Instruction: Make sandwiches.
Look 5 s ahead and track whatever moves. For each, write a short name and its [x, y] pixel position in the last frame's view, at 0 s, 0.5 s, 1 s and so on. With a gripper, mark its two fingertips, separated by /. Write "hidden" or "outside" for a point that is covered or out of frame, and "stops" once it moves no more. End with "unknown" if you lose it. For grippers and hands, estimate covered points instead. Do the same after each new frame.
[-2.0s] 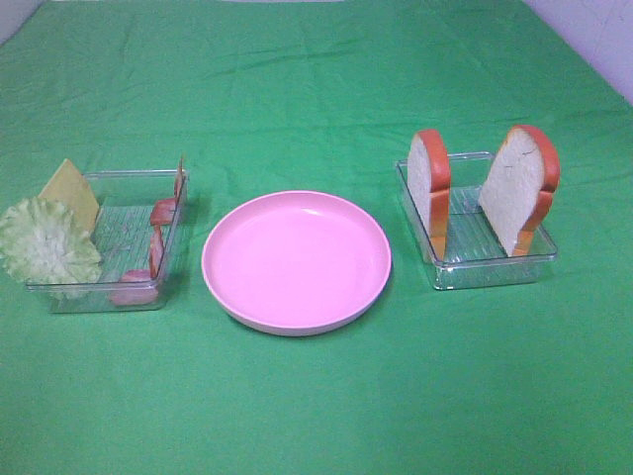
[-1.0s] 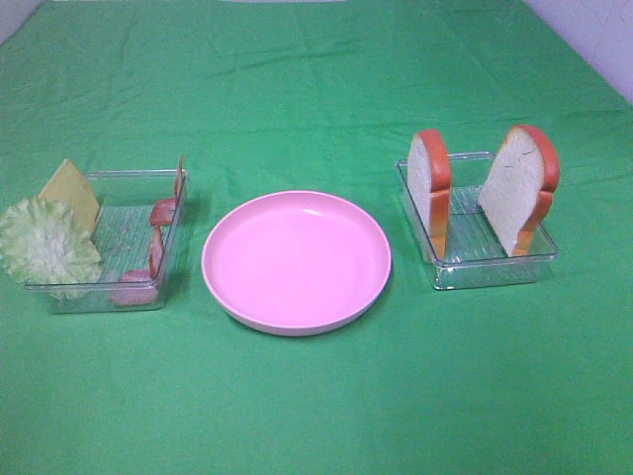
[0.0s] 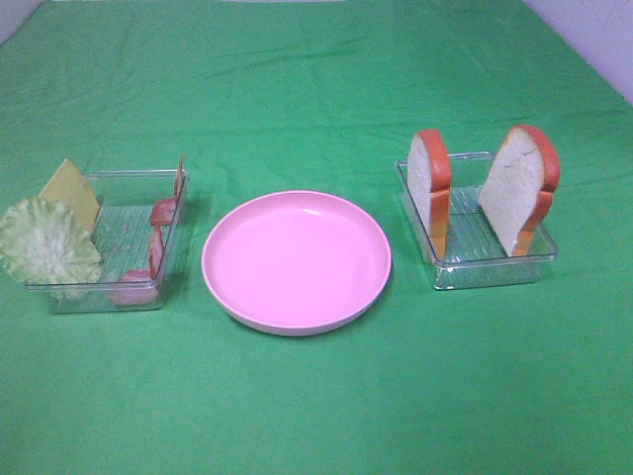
white bread slice: [428, 192] [428, 192] [428, 192] [428, 192] [428, 192] [428, 192] [428, 192] [430, 189] [438, 114] [344, 180] [294, 216]
right gripper: outside outside outside [605, 52]/[628, 68] [489, 37]/[556, 49] [441, 93]/[503, 101] [403, 161]/[454, 163] [421, 159]/[447, 152] [436, 77]/[463, 68] [356, 136]/[381, 142] [316, 174]/[339, 188]

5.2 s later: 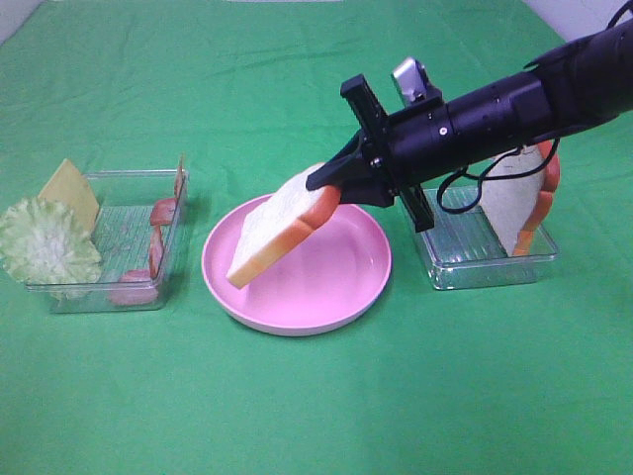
white bread slice: [283, 225] [264, 229] [267, 243] [292, 254] [308, 266] stops
right gripper: [308, 185]/[330, 201] [292, 193]/[315, 212] [282, 199]/[318, 227] [290, 186]/[347, 225] [324, 174]/[385, 195] [401, 129]/[470, 133] [515, 119]/[585, 120] outside outside outside outside

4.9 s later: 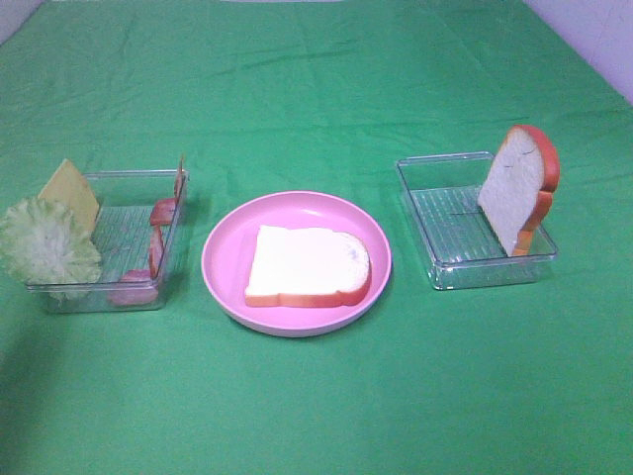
green lettuce leaf: [48, 245] [48, 245] [49, 246] [50, 247] [55, 245] [65, 240] [74, 235] [104, 167] [181, 107] [270, 125] [339, 200]
left gripper: outside outside outside [0, 236]/[51, 229] [12, 231]/[55, 225] [34, 223]/[62, 218] [56, 215]/[69, 212] [88, 147]/[98, 143] [163, 86]/[174, 80] [253, 105]/[264, 99] [328, 183]/[339, 178]

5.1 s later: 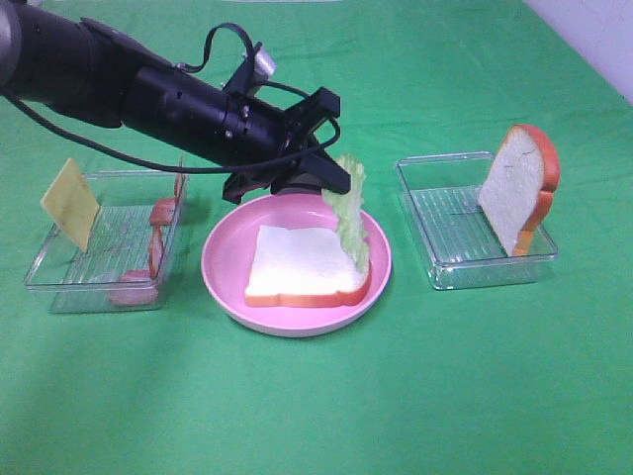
green lettuce leaf: [348, 210] [329, 236] [311, 250] [304, 256] stops
left gripper: [338, 193]/[349, 188] [307, 223]/[318, 219] [282, 234]/[293, 231] [264, 211]/[324, 196] [220, 193]/[286, 183] [174, 174]/[242, 170] [128, 155]/[199, 158] [139, 171]/[200, 174] [152, 185]/[200, 187] [168, 183]/[189, 183] [175, 183]/[183, 182]

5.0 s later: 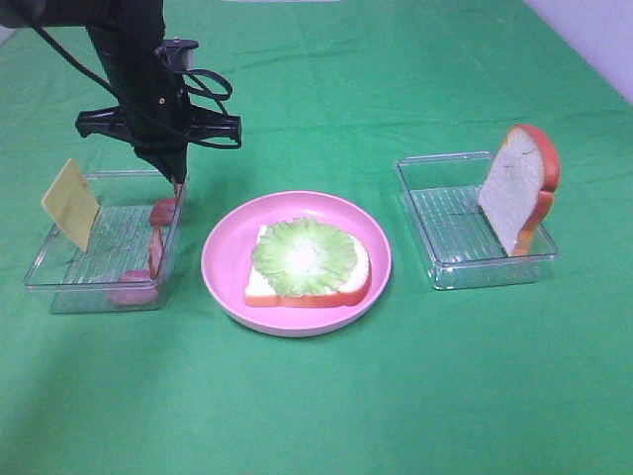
bacon strip: [169, 197] [215, 175] [262, 154] [304, 144] [330, 184] [356, 224] [364, 238] [329, 243] [314, 245] [310, 250] [310, 250]
left gripper: [175, 183]/[183, 182] [217, 154]/[226, 152] [260, 124]/[268, 121] [300, 109]/[309, 105] [330, 148]/[340, 143] [361, 187]/[371, 182] [336, 210]/[346, 206] [290, 223]/[299, 219] [268, 206]/[296, 203] [256, 180]/[312, 177] [202, 128]/[267, 128]

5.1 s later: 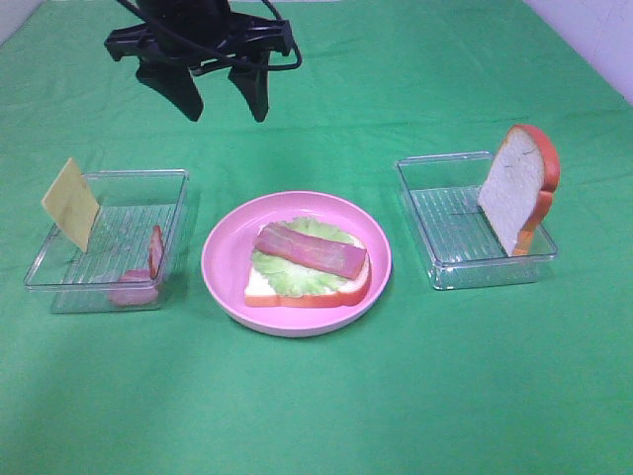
bacon strip: [143, 272] [143, 272] [143, 272] [143, 272] [143, 272] [143, 272] [148, 242] [261, 138] [304, 160] [325, 214] [332, 238]
left gripper: [195, 121]/[260, 121] [102, 205]/[178, 211] [87, 257]/[165, 261] [111, 264]/[178, 264] [126, 262]/[165, 263] [138, 261]/[152, 262] [144, 223]/[153, 223] [241, 124]/[252, 119] [273, 150]/[283, 144] [285, 207]/[294, 202] [284, 235]/[294, 231]

